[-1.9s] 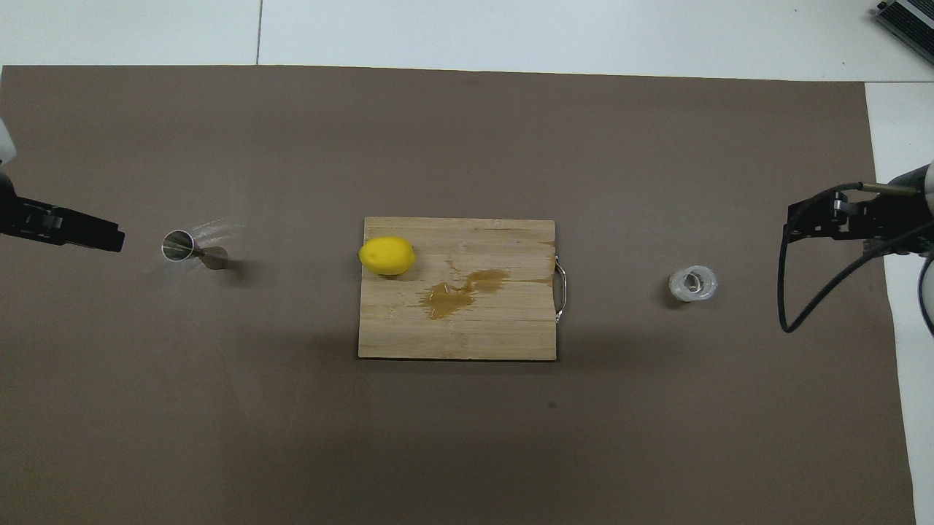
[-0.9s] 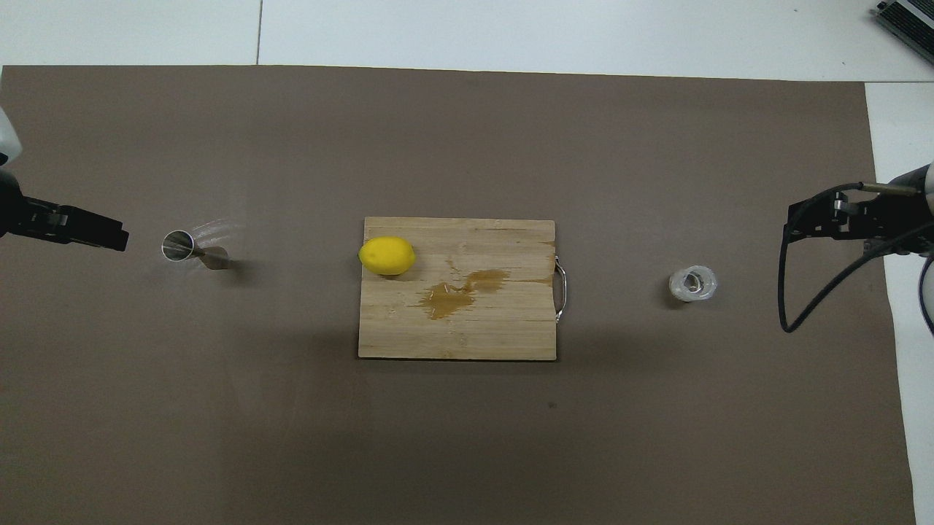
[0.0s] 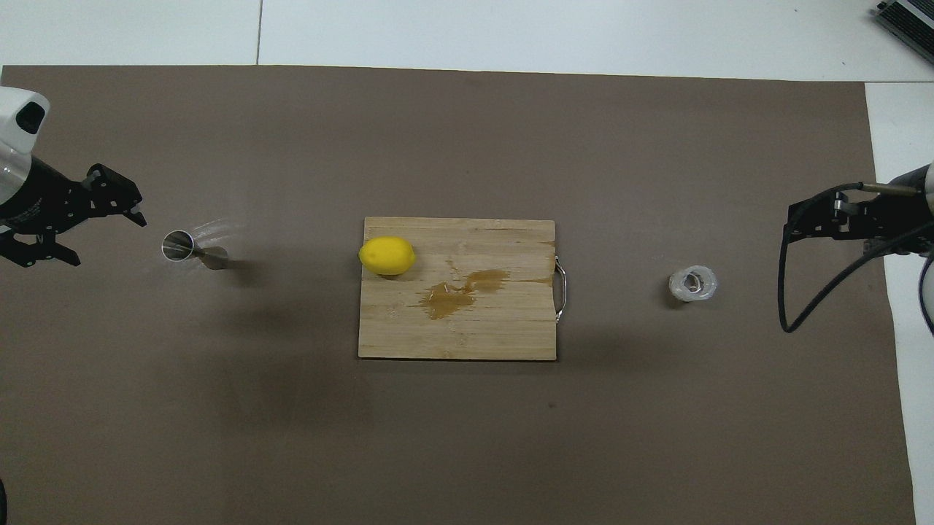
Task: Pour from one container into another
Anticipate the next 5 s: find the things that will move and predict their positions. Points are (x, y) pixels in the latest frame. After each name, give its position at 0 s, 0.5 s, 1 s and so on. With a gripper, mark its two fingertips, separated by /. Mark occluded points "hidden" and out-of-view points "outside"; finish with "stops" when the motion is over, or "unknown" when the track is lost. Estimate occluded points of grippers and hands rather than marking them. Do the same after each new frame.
robot's left gripper: (135, 220)/(73, 256) (100, 202)/(62, 255) (109, 202)/(86, 258) (130, 214)/(114, 269) (157, 220)/(146, 273) (181, 230)/(170, 281) (179, 228)/(173, 279) (188, 230)/(183, 282) stops

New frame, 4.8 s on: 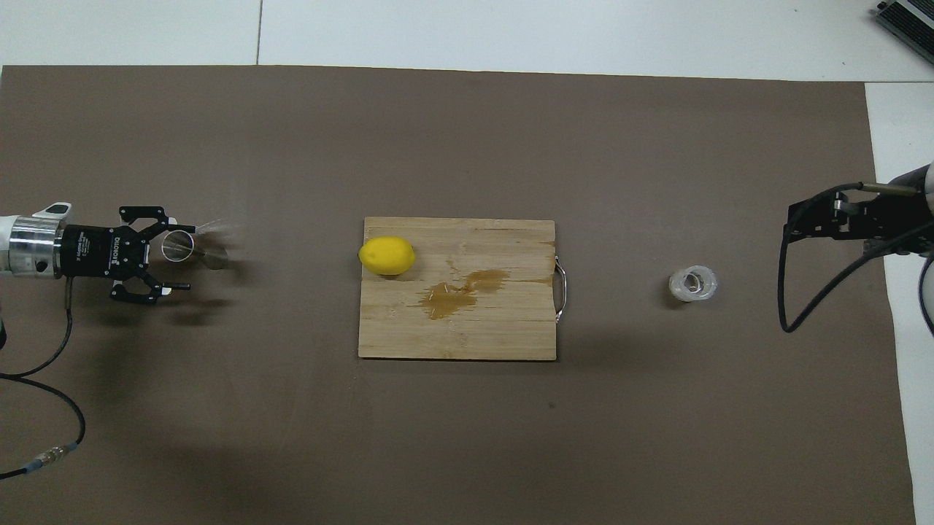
metal jigger: (191, 249) (191, 249) (191, 249) (191, 249) (191, 249) (190, 253) (188, 250) (193, 240) (235, 219) (292, 189) (362, 179)
robot's left gripper: (192, 231)/(188, 283) (195, 230)/(191, 282) (194, 230)/(190, 282) (193, 233)/(190, 279) (196, 241)/(195, 270) (196, 247)/(195, 262) (196, 244)/(195, 258) (203, 231)/(203, 244) (247, 215)/(246, 228) (299, 184)/(299, 198) (370, 174)/(371, 188)

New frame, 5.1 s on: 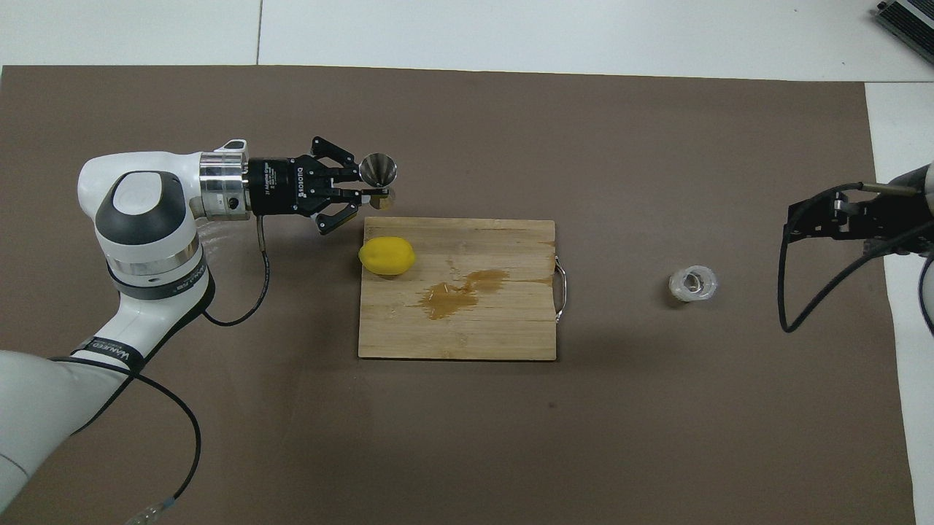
metal jigger: (379, 176) (401, 177) (422, 178) (445, 235) (452, 252) (459, 268) (463, 275) (464, 280) stops
robot's left gripper: (384, 175)/(385, 189) (414, 176)/(417, 189) (428, 202)/(431, 214) (442, 230)/(446, 242) (452, 252)/(456, 264) (456, 261)/(461, 273) (460, 267)/(465, 278) (459, 270)/(464, 282) (460, 272)/(464, 284) (459, 272)/(464, 286) (455, 266)/(465, 291)

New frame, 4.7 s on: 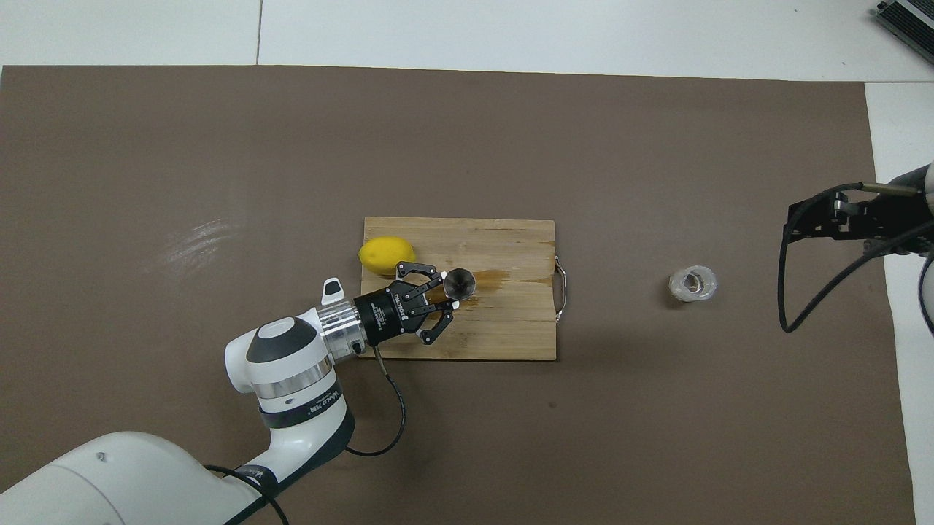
robot's left gripper: (458, 270)/(465, 289) (452, 262)/(464, 293) (434, 244)/(454, 295) (423, 238)/(444, 289) (407, 232)/(427, 284) (406, 237)/(417, 290) (415, 254)/(413, 306) (392, 263)/(379, 315) (342, 254)/(318, 305) (283, 238)/(246, 282) (244, 222)/(194, 255)
robot's right gripper: (863, 248)/(787, 234) (863, 248)/(787, 234) (876, 250)/(800, 234) (865, 245)/(790, 236) (842, 247)/(775, 262) (815, 249)/(764, 286) (789, 246)/(758, 297) (757, 245)/(743, 301) (755, 248)/(746, 303) (747, 254)/(739, 308) (725, 262)/(720, 313)

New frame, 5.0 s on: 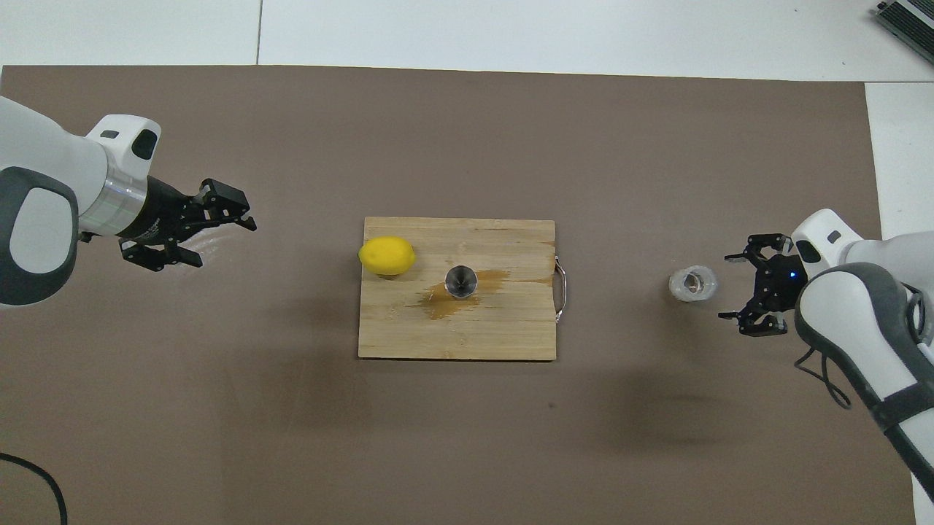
small clear glass: (693, 283) (693, 283) (693, 283) (692, 283) (687, 283) (676, 278) (657, 270) (635, 261) (603, 256) (574, 252) (535, 255)
robot's left gripper: (246, 223)/(197, 257) (211, 194)/(153, 217) (169, 163)/(105, 175) (124, 190)/(45, 183) (120, 217)/(39, 209) (120, 244)/(39, 236) (116, 250)/(34, 242) stops
robot's right gripper: (725, 262)/(721, 314) (710, 265)/(704, 315) (693, 263)/(687, 311) (682, 264)/(677, 311) (673, 270)/(669, 300) (659, 266)/(657, 295) (642, 258)/(638, 287) (618, 247)/(612, 277) (583, 243)/(575, 274) (557, 239)/(547, 271) (535, 244)/(525, 278)

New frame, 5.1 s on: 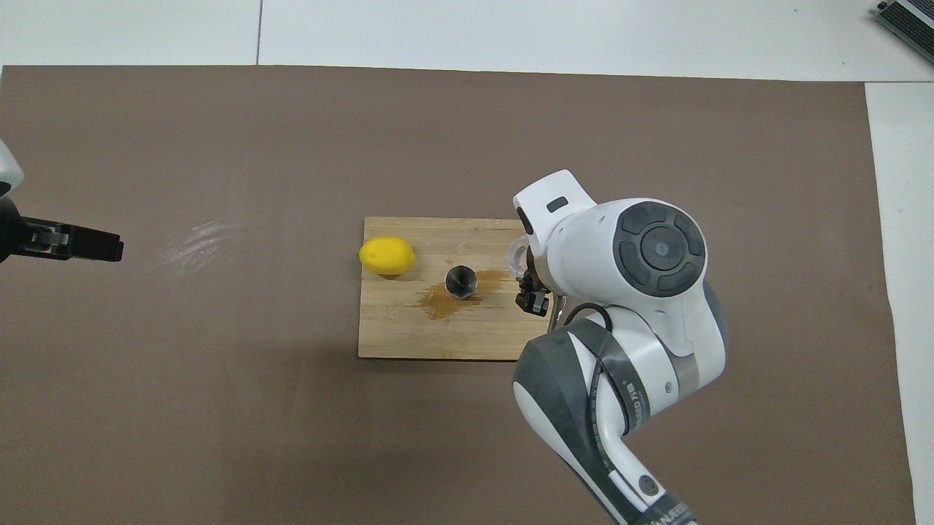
small clear glass: (524, 257) hidden hidden hidden hidden hidden (503, 268) stops
robot's right gripper: (531, 243)/(522, 277) (511, 245)/(504, 279) (509, 251)/(503, 286) (504, 247)/(498, 282) (504, 250)/(500, 284) (507, 248)/(505, 283) (498, 252)/(498, 287) (502, 248)/(502, 282) (495, 251)/(498, 285) stops

